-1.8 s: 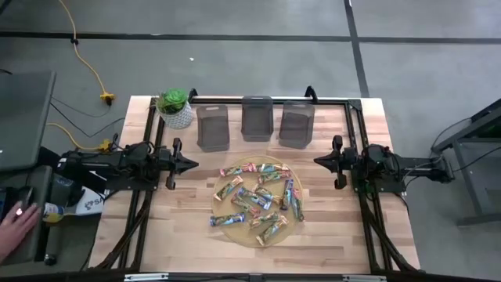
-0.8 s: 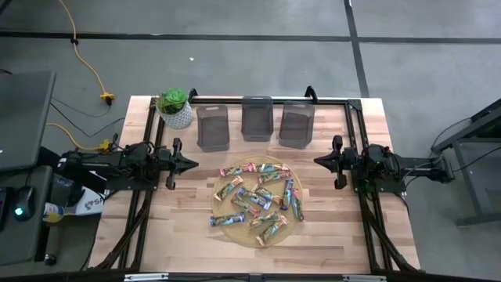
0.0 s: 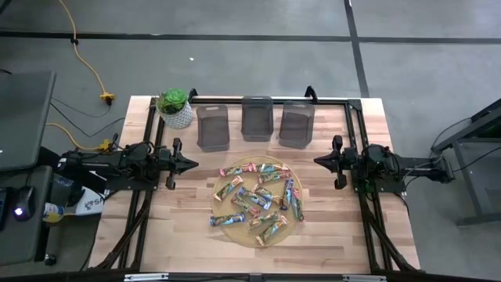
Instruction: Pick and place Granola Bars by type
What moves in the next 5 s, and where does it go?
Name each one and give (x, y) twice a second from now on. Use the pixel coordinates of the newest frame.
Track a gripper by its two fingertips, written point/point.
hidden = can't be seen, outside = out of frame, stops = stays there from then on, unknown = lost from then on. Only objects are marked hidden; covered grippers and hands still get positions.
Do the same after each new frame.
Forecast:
robot's right gripper: (314, 160)/(314, 160) (314, 160)/(314, 160) (314, 160)/(314, 160) (314, 160)/(314, 160) (314, 159)/(314, 159) (316, 158)/(316, 158) (323, 138)/(323, 138) (321, 155)/(321, 155) (320, 189)/(320, 189) (308, 203)/(311, 202) (296, 199)/(304, 197)

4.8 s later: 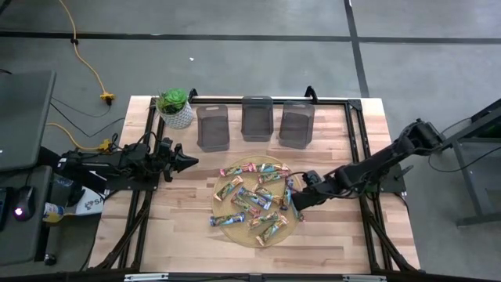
pink-ended granola bar: (297, 204) (297, 204) (292, 206) (293, 206) (290, 205) (285, 184) (284, 145) hidden (297, 126) (295, 134) (293, 137)
robot's right gripper: (297, 202)/(304, 200) (294, 197)/(301, 194) (289, 204)/(296, 201) (292, 203)/(296, 201) (288, 204)/(290, 203) (281, 179)/(282, 178) (286, 125)/(288, 123) (296, 105)/(298, 102) (293, 119)/(294, 117) (292, 129)/(292, 126) (293, 131)/(293, 128)

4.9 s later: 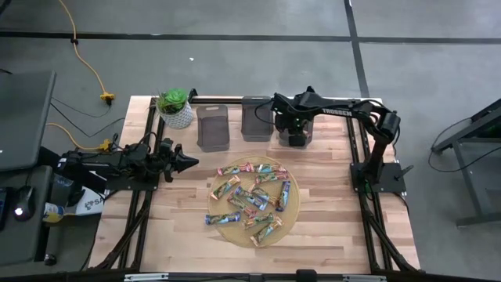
robot's right gripper: (293, 131)/(293, 128) (293, 134)/(293, 131) (291, 135)/(292, 128) (266, 144)/(265, 135) (272, 188)/(269, 178) (276, 187)/(275, 178) (273, 184)/(272, 175) (274, 180)/(273, 172) (266, 179)/(264, 170) (273, 178)/(271, 170) (272, 181)/(270, 172)

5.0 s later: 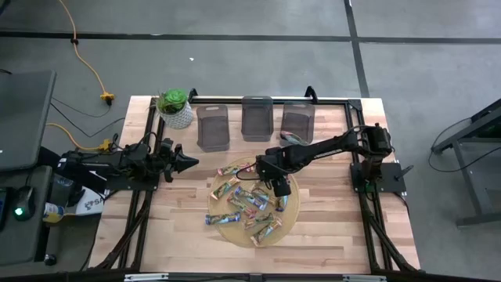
pink-ended granola bar: (272, 177) (273, 177) (273, 177) (270, 174) (266, 170) hidden hidden (297, 126) (297, 132) stops
robot's right gripper: (272, 181)/(270, 172) (272, 181)/(271, 173) (272, 180)/(272, 174) (271, 181)/(271, 177) (253, 172)/(253, 167) (264, 137)/(265, 132) (296, 123)/(298, 119) (297, 129)/(298, 125) (296, 131)/(297, 127) (295, 133)/(296, 126) (277, 124)/(279, 116)

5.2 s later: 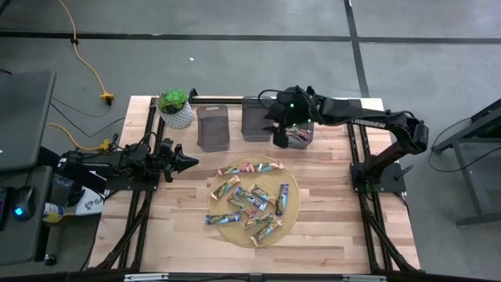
robot's right gripper: (261, 129)/(262, 120) (233, 152)/(233, 141) (230, 173)/(228, 163) (234, 177)/(232, 168) (241, 168)/(240, 160) (243, 174)/(241, 166) (243, 174)/(242, 167) (243, 172)/(243, 168) (240, 170)/(240, 165) (245, 161)/(246, 156) (280, 131)/(281, 126)

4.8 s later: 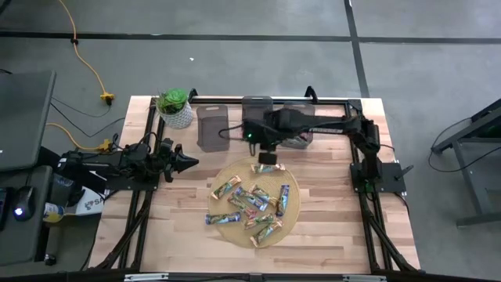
pink-ended granola bar: hidden hidden (297, 120) (296, 128) stops
robot's right gripper: (266, 142)/(267, 137) (299, 122)/(301, 118) (305, 128)/(307, 124) (304, 133)/(306, 129) (301, 133)/(303, 128) (298, 130)/(302, 124) (283, 126)/(287, 119) (274, 138)/(277, 130) (248, 157)/(251, 148) (232, 189)/(232, 178) (232, 194)/(235, 184)

